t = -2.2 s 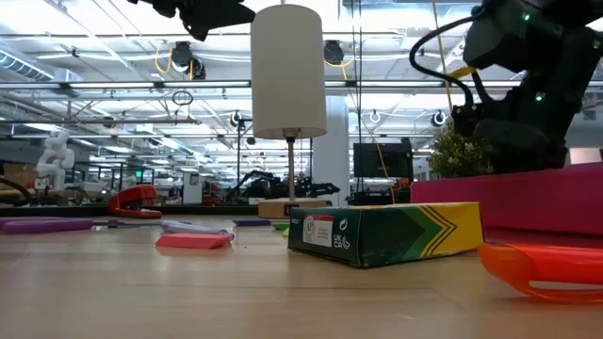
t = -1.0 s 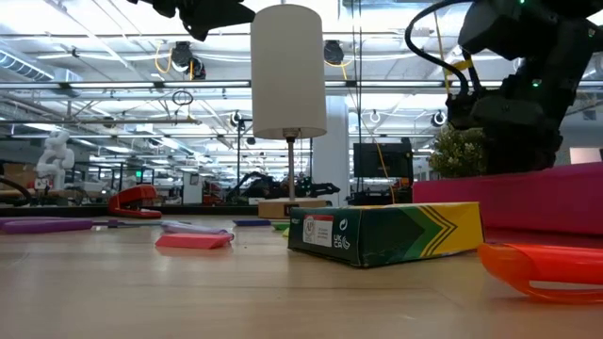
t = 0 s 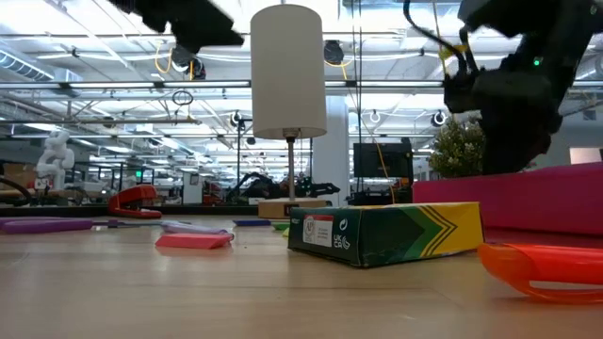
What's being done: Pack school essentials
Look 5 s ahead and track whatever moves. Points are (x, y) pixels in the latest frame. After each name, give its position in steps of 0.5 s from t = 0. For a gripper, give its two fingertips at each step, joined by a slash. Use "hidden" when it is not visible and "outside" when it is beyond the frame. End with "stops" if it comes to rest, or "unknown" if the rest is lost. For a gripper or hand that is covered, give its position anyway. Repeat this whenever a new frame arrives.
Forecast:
lavender pen: (196, 229) (196, 229) (195, 229) (196, 230) (204, 210) (209, 178) hidden hidden hidden hidden hidden
robot's left gripper: (243, 39)/(233, 24) (199, 151)/(176, 152) (202, 222)/(174, 234) (189, 239)/(181, 241) (192, 226)/(183, 230) (219, 154)/(214, 155) (258, 14)/(256, 10) outside outside outside outside
robot's right gripper: (480, 186)/(480, 186) (466, 141)/(466, 141) (449, 124)/(449, 124) (449, 125)/(449, 125) (435, 123)/(435, 123) (393, 82)/(393, 82) (334, 41)/(334, 42) outside outside outside outside

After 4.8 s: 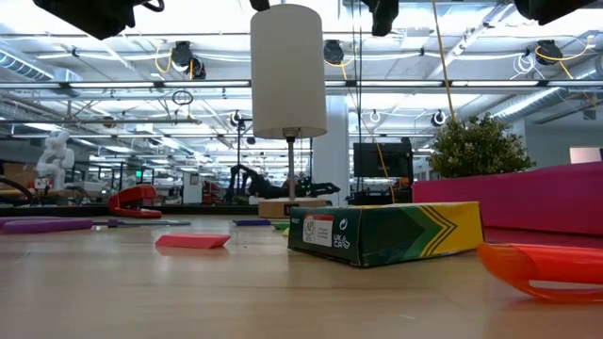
lavender pen: hidden hidden hidden (398, 40) (441, 95) (482, 139) hidden hidden hidden hidden hidden
robot's left gripper: outside outside outside outside outside outside outside outside outside (230, 5)/outside (209, 75)/(194, 63)
robot's right gripper: outside outside outside (395, 49)/(396, 52) (459, 116)/(459, 118) (519, 152)/(521, 154) (564, 196)/(566, 197) (573, 199)/(580, 203) (519, 184)/(523, 189) (512, 184)/(513, 186) (472, 94)/(472, 95)

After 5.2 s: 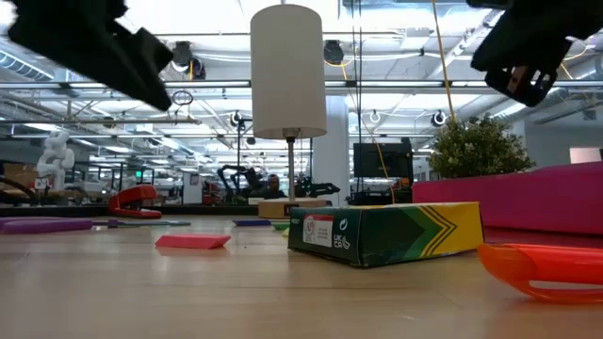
orange pen: (548, 270) (548, 270) (548, 270) (548, 270) (546, 270) (533, 230) (505, 132) (476, 50) (502, 97) (528, 152) hidden
robot's left gripper: (171, 106)/(147, 96) (154, 134)/(126, 130) (177, 110)/(151, 101) (204, 98)/(184, 90) (204, 98)/(183, 89) (204, 97)/(184, 89) (205, 96)/(185, 87) (208, 91)/(188, 80) (204, 90)/(183, 78) (207, 80)/(186, 64) (203, 78)/(181, 61)
robot's right gripper: (476, 60)/(475, 64) outside/(568, 97) outside outside outside outside outside (479, 56)/(477, 60) (500, 102)/(501, 104) (535, 167)/(538, 168) (541, 206)/(546, 207)

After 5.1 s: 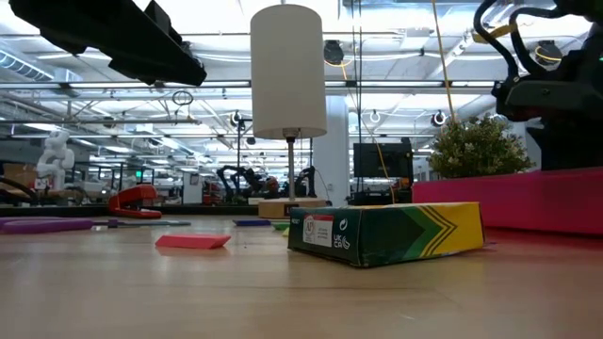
purple-handled scissors: (80, 225) (80, 225) (80, 225) (80, 225) (80, 225) (80, 225) (80, 225) (80, 225) (78, 224) (84, 216) (98, 202)
robot's left gripper: (203, 78)/(181, 62) (184, 115)/(162, 106) (156, 149)/(137, 146) (103, 160)/(74, 159) (85, 188)/(69, 198) (73, 198)/(62, 209) (26, 203)/outside (33, 230)/outside (13, 247)/(4, 250) (39, 208)/(34, 209) (61, 198)/(55, 199)
robot's right gripper: (540, 206)/(547, 207) (543, 191)/(553, 195) (482, 118)/(485, 129) (458, 101)/(460, 114) (458, 101)/(460, 113) (459, 101)/(461, 113) (460, 98)/(462, 112) (456, 90)/(456, 105) (455, 90)/(456, 105) (453, 90)/(454, 104) (362, 69)/(365, 81)

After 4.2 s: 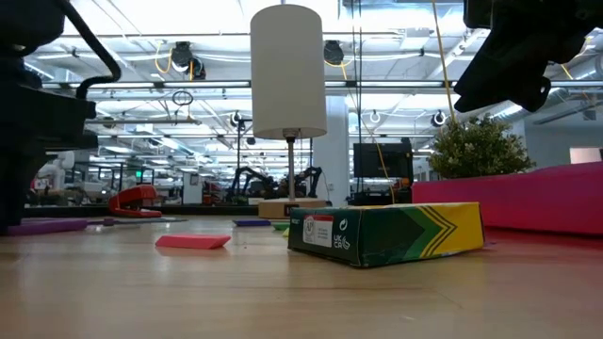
purple-handled scissors: (76, 224) (90, 210) (103, 196) (109, 187) (114, 180) (116, 168) (118, 153) (159, 159) (292, 141) (426, 124) (474, 103)
robot's left gripper: (11, 247)/(8, 248) (46, 204)/(40, 205) (69, 191)/(63, 192) (58, 176)/(50, 176) (36, 163)/(26, 162) (13, 136)/(0, 134) (12, 119)/outside (74, 109)/(40, 101) (132, 33)/(86, 10) (120, 18)/outside (120, 18)/outside
robot's right gripper: (455, 90)/(456, 105) (427, 77)/(428, 91) (331, 105)/(334, 111) (243, 133)/(254, 122) (253, 163)/(255, 148) (261, 176)/(259, 160) (265, 171)/(264, 170) (289, 163)/(289, 163) (415, 106)/(415, 106) (538, 76)/(538, 76) (549, 27)/(549, 27)

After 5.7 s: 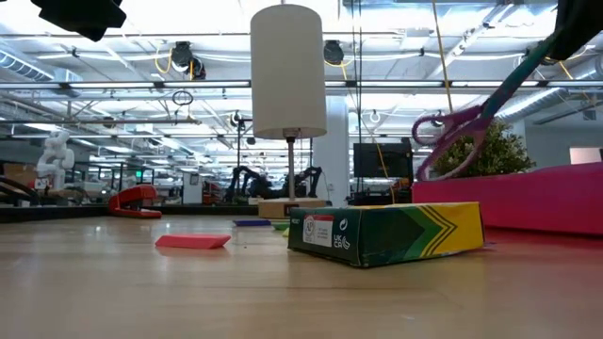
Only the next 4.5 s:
purple-handled scissors: (482, 118) (497, 140) (518, 154) (527, 167) (537, 193) hidden hidden hidden hidden hidden
robot's left gripper: (119, 18)/outside (119, 18)/outside (119, 18)/outside (119, 19)/outside (119, 19)/outside (119, 19)/outside (121, 13)/outside (137, 29)/(99, 4) (216, 87)/(205, 81) (203, 78)/(187, 64)
robot's right gripper: (555, 56)/(555, 56) (557, 88)/(557, 88) (589, 95)/(582, 93) outside/(595, 102) outside outside outside (585, 141)/(585, 141) (427, 85)/(427, 85) (360, 183)/(363, 184)

